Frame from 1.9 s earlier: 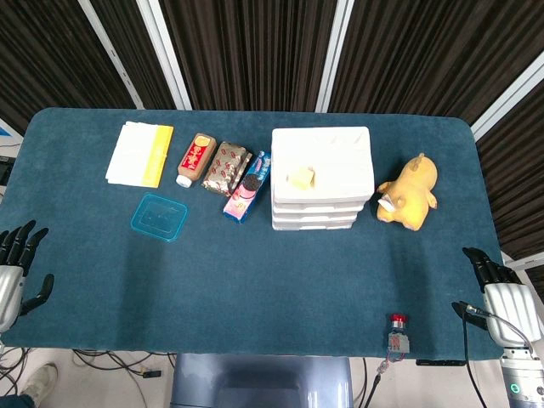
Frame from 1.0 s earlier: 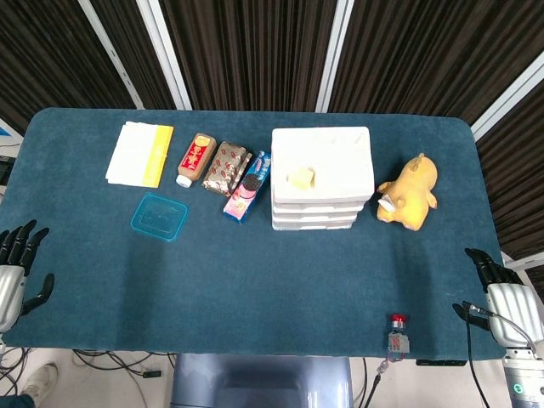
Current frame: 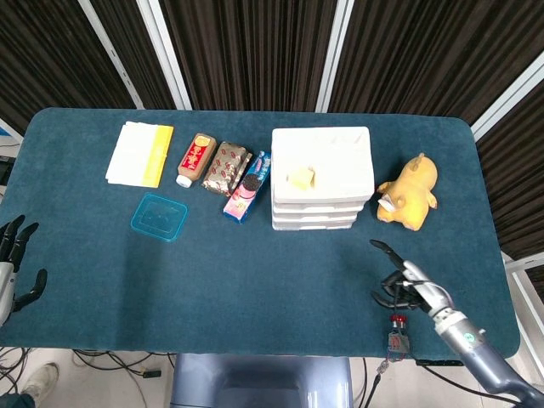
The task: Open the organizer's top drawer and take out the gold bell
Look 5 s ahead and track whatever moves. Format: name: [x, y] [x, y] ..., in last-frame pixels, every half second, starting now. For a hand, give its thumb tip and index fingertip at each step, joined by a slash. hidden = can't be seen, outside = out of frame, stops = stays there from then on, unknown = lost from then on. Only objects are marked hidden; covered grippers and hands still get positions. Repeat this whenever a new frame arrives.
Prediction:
white plastic organizer: [321, 177] [321, 177] [321, 177] [321, 177] [321, 177] [320, 177] [316, 180] [315, 182] [312, 185] stops
clear plastic drawer: [319, 192] [319, 192] [319, 192] [319, 192] [319, 192] [317, 192] [312, 194] [310, 197] [308, 200] stops
right hand: [372, 293]/[371, 241] [335, 269]/[331, 226] [324, 256]/[324, 215] [317, 247]/[318, 208] [310, 245]/[310, 208] [305, 243]/[303, 208] [302, 245]/[298, 211] [302, 250]/[296, 215] [300, 255]/[293, 220] [300, 259]/[290, 226] [304, 263]/[294, 230]

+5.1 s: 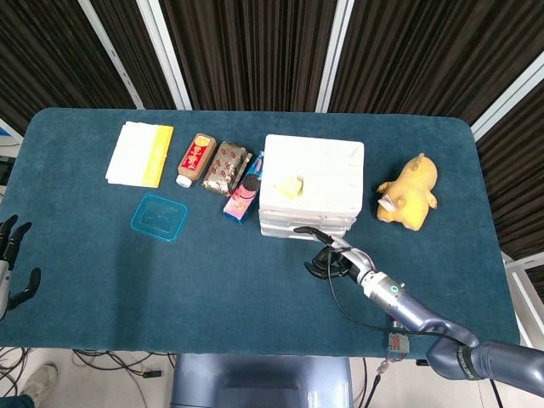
clear plastic drawer: [308, 202] [308, 202] [308, 202] [308, 202] [308, 202] [308, 202] [307, 205] [306, 211] [305, 217] stops
right hand: [305, 263]/[295, 230] [321, 270]/[315, 224] [330, 263]/[325, 218] [331, 263]/[327, 218] [332, 261]/[327, 218] [332, 259]/[325, 218] [328, 260]/[319, 222] [325, 266]/[314, 231] [323, 271]/[311, 237] [316, 270]/[303, 237] [308, 271]/[295, 238]

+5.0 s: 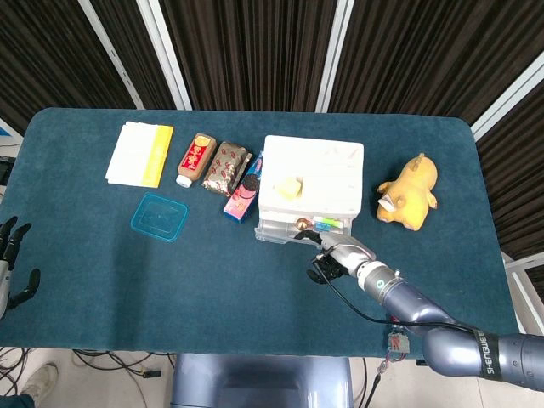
clear plastic drawer: [304, 219] [303, 224] [303, 229] [304, 233] [305, 236] [305, 239] stops
gold bell: [303, 224] [303, 230] [302, 235] [302, 241] [303, 243] [303, 245] stops
right hand: [308, 271]/[295, 238] [307, 277]/[294, 243] [308, 280]/[293, 248] [310, 284]/[295, 253] [313, 287]/[298, 257] [314, 289]/[298, 259] [315, 292]/[299, 262] [317, 292]/[300, 262] [316, 287]/[298, 252] [323, 276]/[298, 229] [322, 258]/[295, 212]

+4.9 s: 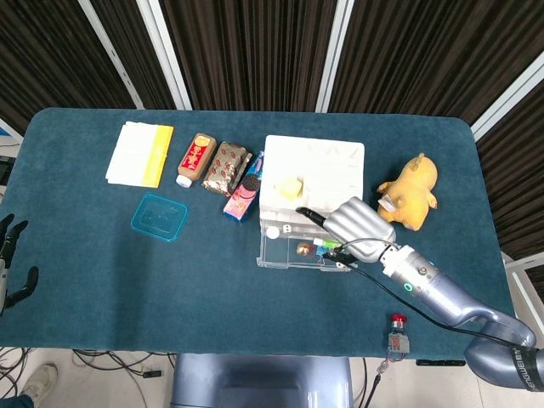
right hand: [324, 256]/[297, 209] [316, 268]/[287, 224] [310, 270]/[284, 230] [303, 265]/[281, 238] [297, 259]/[276, 240] [296, 257]/[277, 239] [296, 256]/[277, 239] [294, 255]/[274, 242] stops

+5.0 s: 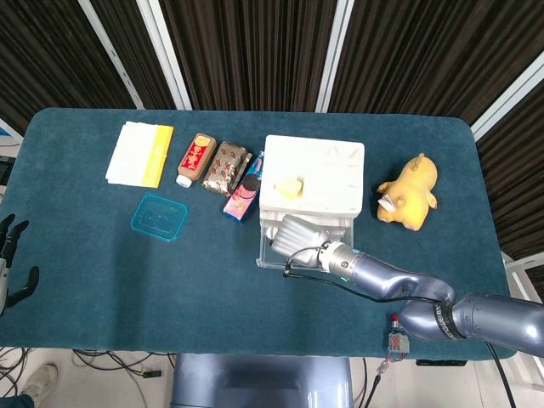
right hand: [292, 253]/[275, 246] [292, 252]/[279, 246] [293, 252]/[281, 246] [293, 252]/[283, 246] [294, 252]/[284, 246] [294, 252]/[285, 246] [294, 252]/[286, 246] [295, 252]/[286, 245] [303, 245]/[294, 238] [332, 226]/[322, 219] [382, 220]/[372, 212]

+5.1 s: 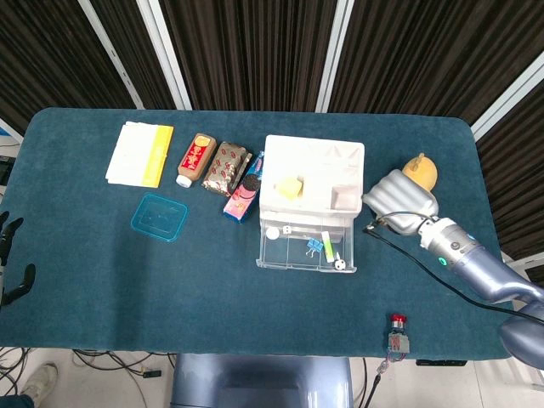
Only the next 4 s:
gold bell: hidden [405, 240] [388, 259] [369, 267] [365, 270] stops
right hand: [393, 219]/[383, 212] [407, 243]/[398, 235] [391, 262]/[382, 255] [372, 270]/[363, 263] [369, 273]/[360, 265] [369, 275]/[359, 267] [380, 272]/[366, 258] [402, 264]/[386, 239] [443, 263]/[436, 215]

